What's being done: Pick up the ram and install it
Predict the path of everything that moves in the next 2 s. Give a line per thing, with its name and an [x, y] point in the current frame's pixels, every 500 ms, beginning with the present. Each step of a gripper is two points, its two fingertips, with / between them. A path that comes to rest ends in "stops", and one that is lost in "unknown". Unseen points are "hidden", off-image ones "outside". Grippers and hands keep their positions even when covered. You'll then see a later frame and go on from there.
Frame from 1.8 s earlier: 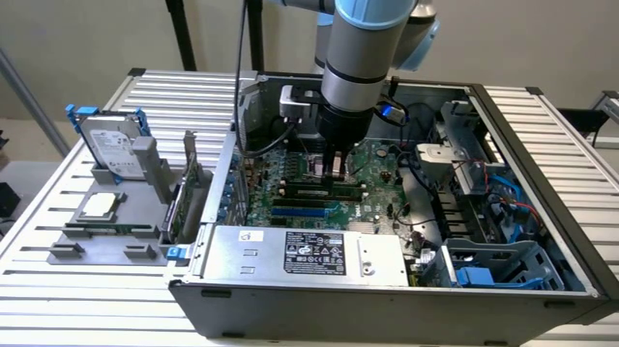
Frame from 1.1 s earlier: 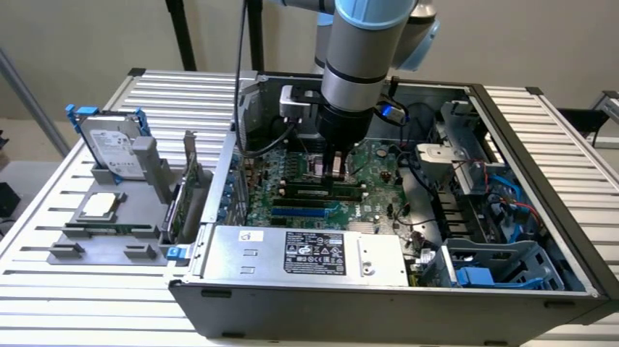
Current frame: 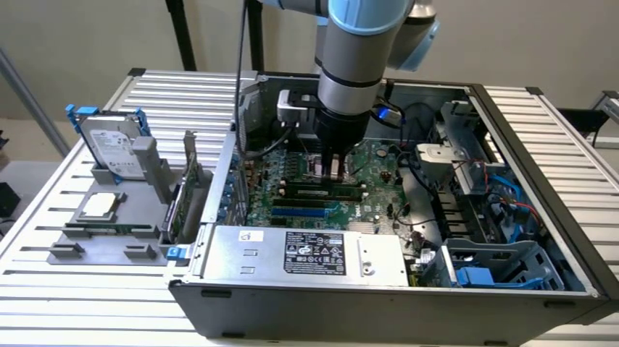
gripper: [326, 185]/[326, 185] [325, 187]/[325, 187] [326, 181]/[326, 181] [328, 173]/[328, 173] [328, 172]/[328, 172]

